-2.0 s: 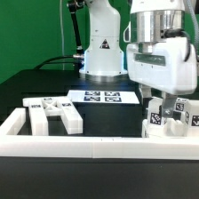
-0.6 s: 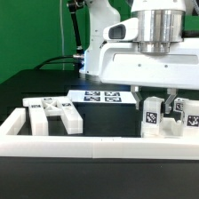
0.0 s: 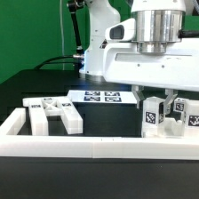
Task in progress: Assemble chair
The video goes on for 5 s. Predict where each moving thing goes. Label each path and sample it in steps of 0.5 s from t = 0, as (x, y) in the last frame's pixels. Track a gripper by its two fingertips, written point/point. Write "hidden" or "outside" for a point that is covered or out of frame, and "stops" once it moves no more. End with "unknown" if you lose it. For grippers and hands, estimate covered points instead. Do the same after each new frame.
white chair leg: (154, 116) (156, 117) (158, 117) (158, 117) (158, 118) (158, 118) (158, 118) (158, 118) (158, 118) (157, 118) (155, 117)
gripper: (146, 110)/(161, 112) (149, 109)/(160, 112) (154, 109)/(158, 113) (159, 109)/(156, 113) (159, 110)/(155, 113) (157, 108)/(156, 115) (149, 108)/(167, 116) (143, 109)/(173, 115) (139, 110)/(175, 114) (146, 111)/(166, 113) (149, 111)/(164, 113)

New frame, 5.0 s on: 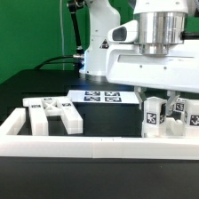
white chair leg: (155, 117) (155, 117) (154, 117) (151, 116) (150, 116) (150, 116) (150, 116) (150, 116) (150, 116) (151, 116) (152, 116)
white chair seat with attached leg: (173, 126) (173, 126) (172, 126) (169, 126) stops
gripper: (149, 111)/(164, 113) (151, 110)/(161, 114) (155, 110)/(159, 114) (155, 110)/(153, 114) (154, 109)/(150, 114) (152, 102)/(157, 110) (152, 103)/(161, 112) (152, 100)/(168, 110) (150, 101)/(169, 110) (143, 102)/(172, 109) (137, 104)/(173, 108)

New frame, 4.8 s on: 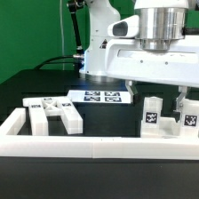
gripper: (140, 103)/(173, 109) (133, 105)/(169, 107) (133, 106)/(168, 108) (128, 107)/(162, 109) (125, 108)/(159, 109) (119, 112)/(153, 113) (121, 114)/(154, 116) (125, 120)/(157, 121) (125, 120)/(157, 122) (130, 122)/(163, 123) (131, 124)/(164, 126)

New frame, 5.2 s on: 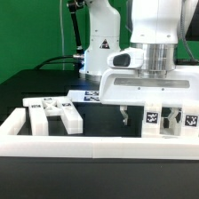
white chair leg: (152, 116) (152, 116) (151, 115) (142, 108) (134, 91) (131, 92) (130, 98) (124, 103) (120, 102) (113, 103) (103, 112)
white chair seat with attached leg: (170, 126) (170, 126) (167, 125) (160, 119) (153, 106) (150, 107) (149, 106) (144, 105) (140, 103) (135, 101) (125, 106)
gripper: (132, 125)/(164, 126) (132, 127)/(161, 128) (138, 127)/(154, 128) (131, 120)/(148, 121) (125, 104)/(142, 104) (123, 104)/(140, 104) (124, 96)/(140, 97) (120, 96)/(136, 97) (119, 90)/(135, 91) (114, 84)/(129, 87) (105, 88)/(120, 91)

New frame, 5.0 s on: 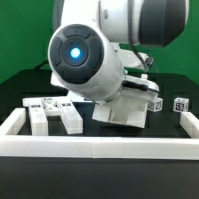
white chair leg: (103, 112) (104, 115) (105, 119) (106, 122) stops
white chair seat with attached leg: (125, 106) (126, 107) (128, 107) stops
gripper: (105, 88)/(120, 91) (98, 90)/(121, 95) (94, 90)/(123, 96) (90, 80)/(119, 86) (87, 85)/(117, 90) (84, 91)/(115, 96) (79, 95)/(112, 98) (69, 97)/(104, 99) (58, 97)/(94, 98) (42, 97)/(75, 96) (41, 98)/(74, 97)

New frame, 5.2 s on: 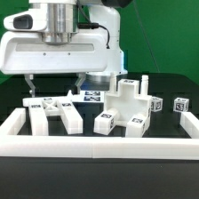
white chair backrest: (52, 113) (52, 113) (52, 113) (52, 113) (52, 113) (52, 113) (52, 113) (51, 113) (50, 113) (51, 109) (53, 97)
gripper: (38, 96)/(71, 94) (39, 98)/(70, 96) (52, 101)/(81, 97) (53, 102)/(83, 98) (53, 108)/(83, 104) (50, 111)/(79, 108) (53, 113)/(81, 109) (52, 116)/(80, 112) (60, 115)/(72, 113) (60, 114)/(72, 113) (63, 97)/(76, 96)

